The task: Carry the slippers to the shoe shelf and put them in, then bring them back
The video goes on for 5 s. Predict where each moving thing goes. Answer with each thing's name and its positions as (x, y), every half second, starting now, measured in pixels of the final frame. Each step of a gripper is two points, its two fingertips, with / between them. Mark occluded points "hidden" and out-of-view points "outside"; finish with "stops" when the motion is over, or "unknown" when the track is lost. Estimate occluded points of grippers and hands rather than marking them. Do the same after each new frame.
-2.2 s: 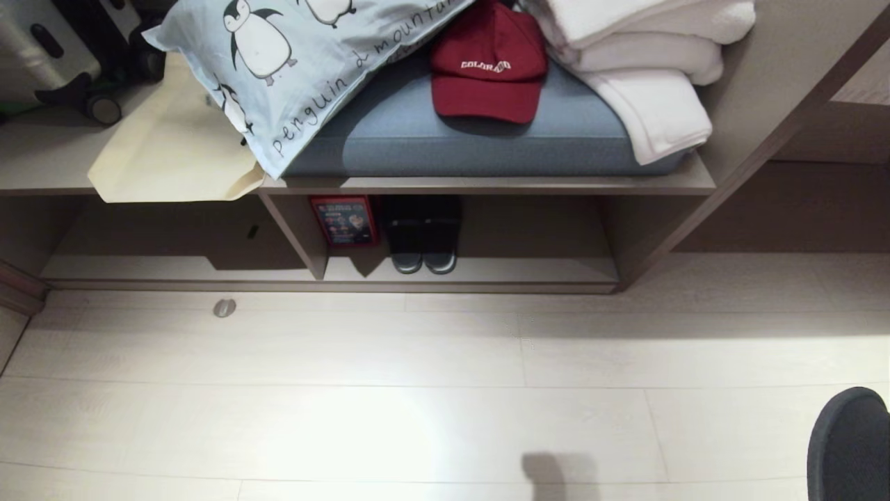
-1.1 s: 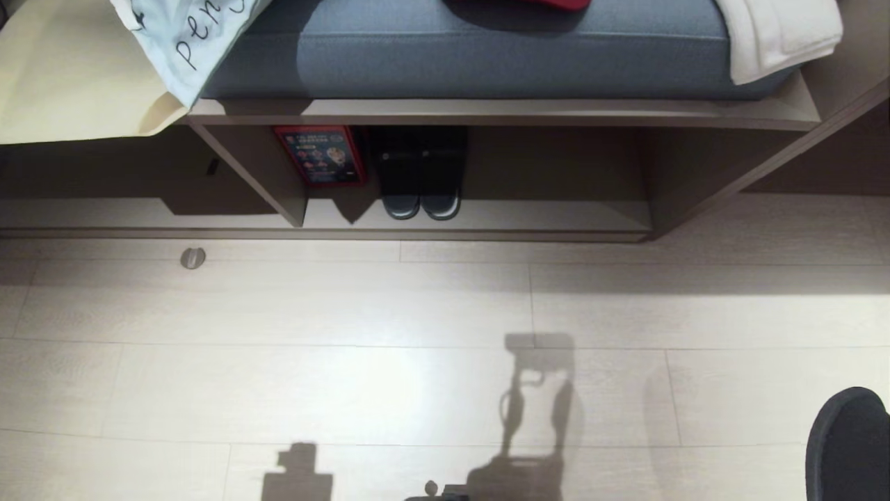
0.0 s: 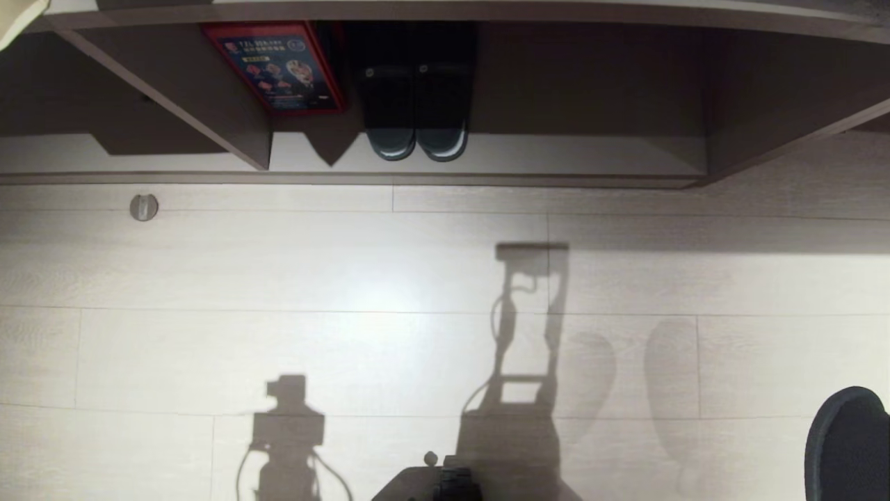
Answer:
dark grey fabric slipper: (859, 487) (859, 487) (858, 487) (858, 487) (854, 488) (851, 489) (851, 482) (843, 427) (753, 354) (716, 249) (687, 206)
dark grey fabric slipper: hidden hidden hidden hidden hidden hidden (889, 455) (880, 384) (839, 334) (804, 242) (773, 197)
robot's right gripper: outside outside outside outside outside outside outside (887, 412)/(889, 410) (753, 303)/(756, 302) (752, 211)/(755, 210) (757, 102)/(760, 101)

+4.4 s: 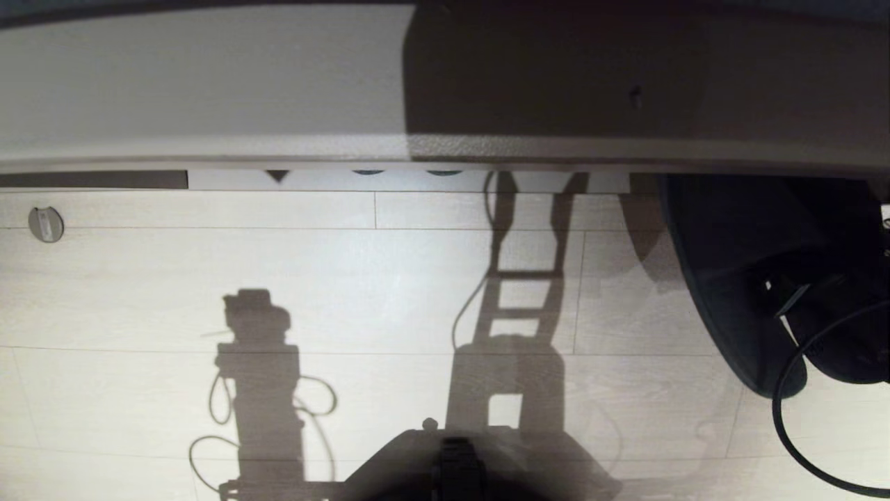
dark grey fabric slipper: (722, 257) (693, 214) (664, 171) (641, 138) stops
dark grey fabric slipper: (811, 250) (779, 206) (747, 161) (722, 127) stops
robot's right gripper: (753, 219)/(756, 218) (761, 116)/(764, 115) (728, 55)/(737, 53) (665, 125)/(714, 115) (679, 128)/(751, 109) (703, 186)/(788, 158) (854, 217)/(871, 209) outside outside outside outside

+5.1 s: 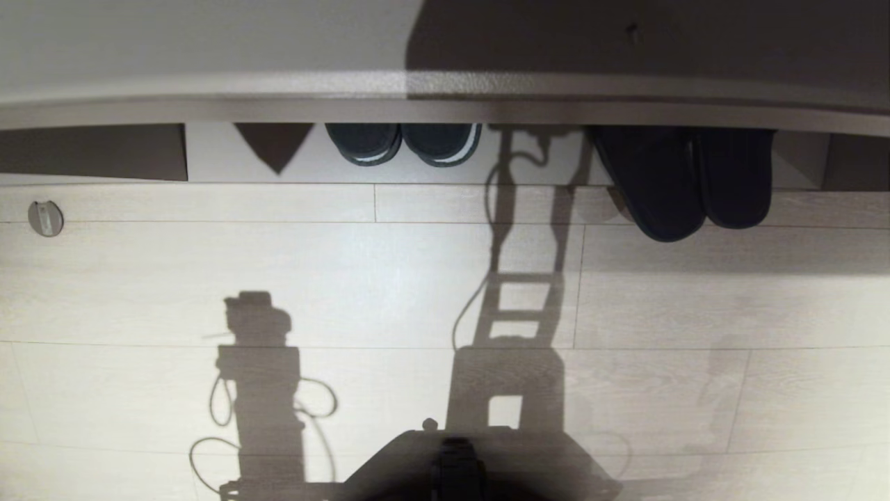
dark grey fabric slipper: (644, 139) (644, 139) (644, 139) (644, 139) (644, 139) (644, 139) (641, 132) (637, 131) (647, 129) (678, 169) (781, 297)
dark grey fabric slipper: (723, 129) (723, 129) (723, 129) (723, 129) (723, 129) (723, 129) (722, 121) (718, 120) (723, 118) (762, 154) (848, 243)
robot's right gripper: outside outside (760, 253)/(762, 252) (719, 176)/(746, 169) (694, 145)/(760, 127) (661, 96)/(740, 78) (651, 61)/(736, 44) (662, 75)/(736, 60) (700, 60)/(703, 59) (719, 100)/(722, 99) (829, 218)/(832, 216)

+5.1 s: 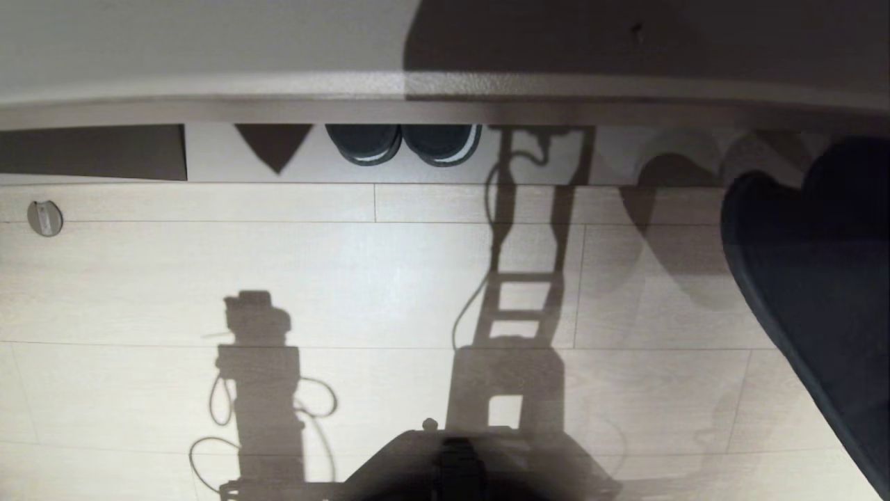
dark grey fabric slipper: (818, 341) (859, 452) (823, 486) (813, 494) stops
dark grey fabric slipper: (876, 271) (888, 382) (882, 452) (881, 471) stops
robot's right gripper: (870, 273)/(873, 271) outside outside outside stops

